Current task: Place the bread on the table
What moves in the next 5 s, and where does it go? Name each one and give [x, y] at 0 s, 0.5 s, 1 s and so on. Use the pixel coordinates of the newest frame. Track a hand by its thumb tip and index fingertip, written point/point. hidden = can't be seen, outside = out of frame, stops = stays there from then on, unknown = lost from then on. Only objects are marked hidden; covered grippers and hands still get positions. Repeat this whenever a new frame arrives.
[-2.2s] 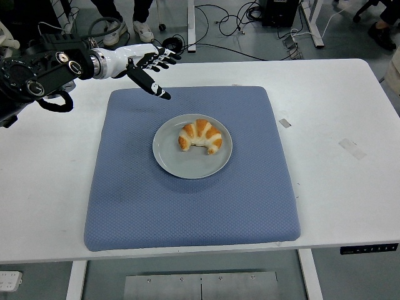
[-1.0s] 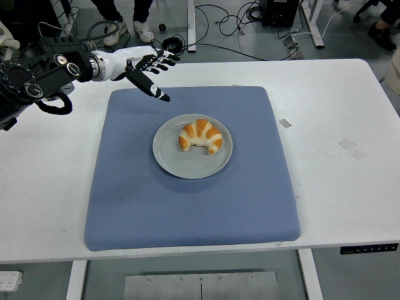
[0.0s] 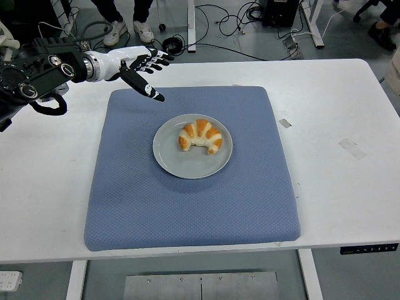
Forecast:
white and black robot hand: [163, 100]/[174, 58] [173, 94]/[184, 51] [188, 101]/[208, 60] [195, 119]/[216, 80] [198, 135]/[220, 99] [197, 143]/[218, 108] [200, 147]/[221, 115] [202, 147]/[221, 119] [202, 147]/[220, 124] [202, 146]/[217, 128] [201, 141]/[213, 128]

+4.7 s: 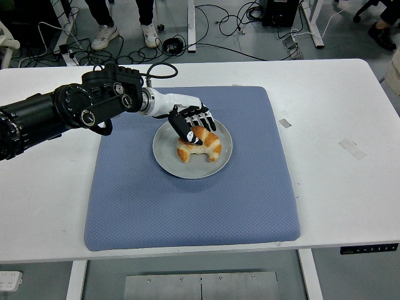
golden croissant bread: [199, 143] [198, 139] [181, 113] [145, 98] [133, 103] [129, 113] [129, 119] stops
white and black robot hand: [202, 144]/[215, 130] [201, 138]/[212, 127] [184, 112]/[194, 101] [148, 96]/[156, 84] [136, 101]/[144, 87] [131, 110]/[139, 95] [130, 118]/[138, 100] [132, 107]/[140, 74] [131, 69]/[132, 31] [125, 39]/[114, 6] [122, 30]/[106, 0]

